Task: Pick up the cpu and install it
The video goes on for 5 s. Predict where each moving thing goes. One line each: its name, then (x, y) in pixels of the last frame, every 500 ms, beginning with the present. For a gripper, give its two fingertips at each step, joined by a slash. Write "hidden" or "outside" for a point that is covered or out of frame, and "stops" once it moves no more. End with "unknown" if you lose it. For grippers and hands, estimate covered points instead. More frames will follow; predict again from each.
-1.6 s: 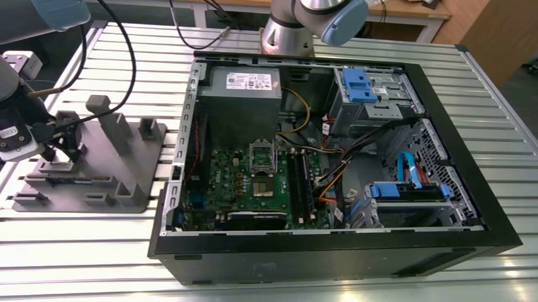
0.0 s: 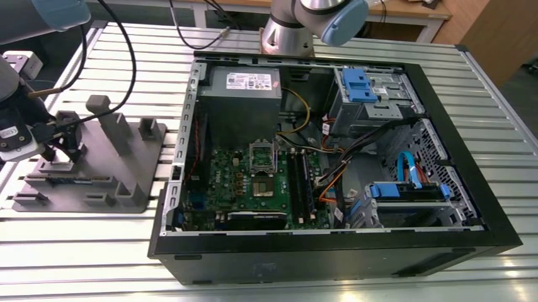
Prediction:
silver square CPU: (61, 155) (61, 155) (61, 155) (61, 155) (61, 154) (59, 153) (58, 152) (56, 150) (51, 143) (44, 137) (37, 130)
gripper: (75, 165)/(54, 166) (75, 165)/(54, 166) (75, 165)/(54, 166) (74, 164)/(53, 165) (74, 164)/(53, 165) (74, 164)/(53, 165) (73, 163)/(52, 164) (70, 159)/(48, 160) (65, 154)/(43, 155) (59, 147)/(36, 148) (52, 140)/(29, 140)

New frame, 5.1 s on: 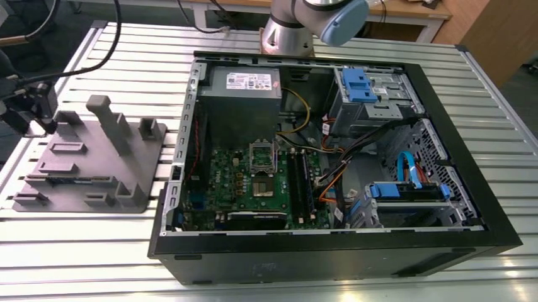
silver square CPU: (35, 128) (28, 120) (21, 112) (16, 107) (11, 101) (6, 96) (3, 93) (3, 92) (1, 90) hidden hidden
gripper: (51, 138)/(27, 139) (44, 131)/(19, 131) (38, 123)/(12, 124) (31, 116)/(4, 117) (25, 109)/outside (20, 103)/outside (19, 103)/outside (19, 102)/outside (18, 101)/outside (13, 96)/outside (9, 91)/outside

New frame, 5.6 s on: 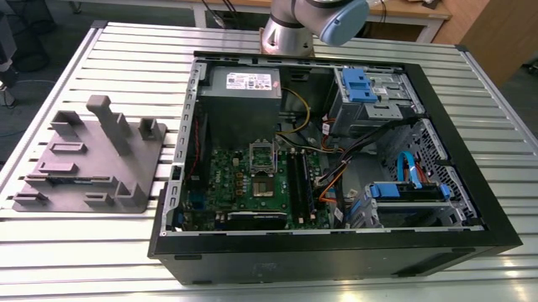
silver square CPU: hidden hidden (3, 81) (10, 81) (18, 82) (26, 82) (34, 82) (43, 83) (52, 83) (60, 84) (68, 85)
gripper: (9, 91)/outside (13, 91)/outside (20, 91)/outside (27, 91)/outside (35, 91)/(5, 92) (42, 92)/(13, 92) (51, 92)/(22, 92) (59, 92)/(30, 93) (67, 92)/(39, 93) (76, 93)/(47, 93) (83, 93)/(54, 93)

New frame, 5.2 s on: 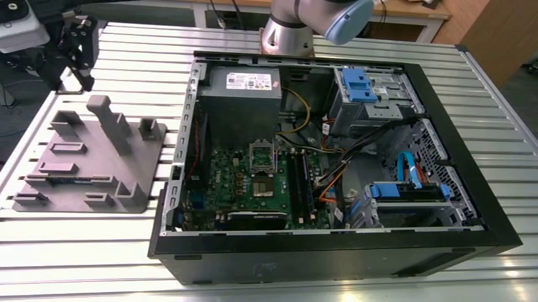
silver square CPU: (71, 85) (79, 85) (87, 85) (94, 86) (100, 86) (108, 87) (116, 88) (125, 88) (134, 89) (145, 90) (158, 91)
gripper: (86, 93)/(58, 94) (94, 93)/(66, 94) (103, 93)/(75, 94) (109, 94)/(81, 94) (115, 94)/(87, 95) (123, 95)/(95, 95) (131, 95)/(103, 96) (139, 96)/(111, 96) (148, 97)/(121, 97) (161, 97)/(133, 98) (173, 98)/(146, 98)

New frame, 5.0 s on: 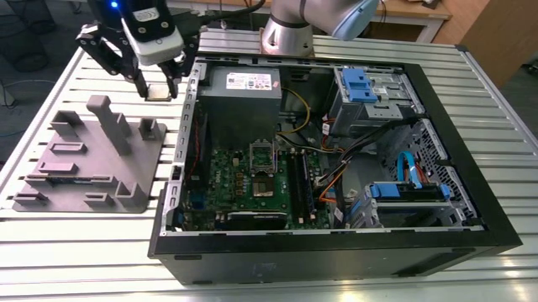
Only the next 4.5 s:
silver square CPU: (158, 91) (171, 93) (185, 94) (200, 95) (214, 96) (226, 97) (237, 97) (249, 98) (261, 99) (261, 101)
gripper: (173, 98)/(146, 98) (186, 99)/(159, 99) (200, 100)/(173, 100) (214, 101)/(188, 101) (230, 101)/(204, 101) (245, 102)/(219, 102) (259, 102)/(233, 102) (271, 103)/(246, 103) stops

